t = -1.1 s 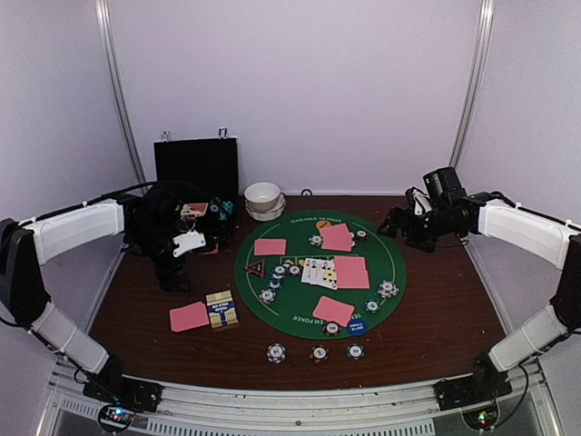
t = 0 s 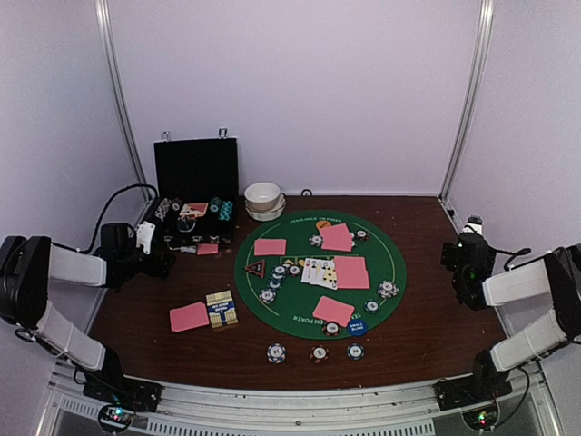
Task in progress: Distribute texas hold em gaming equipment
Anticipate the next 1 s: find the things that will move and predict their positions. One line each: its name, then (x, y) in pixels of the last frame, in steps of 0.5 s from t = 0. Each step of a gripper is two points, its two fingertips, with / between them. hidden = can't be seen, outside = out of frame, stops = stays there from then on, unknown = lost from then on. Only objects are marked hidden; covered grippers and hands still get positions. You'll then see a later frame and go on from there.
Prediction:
robot's right gripper: (453, 244)/(485, 251) (436, 239)/(467, 241) (436, 236)/(467, 238)

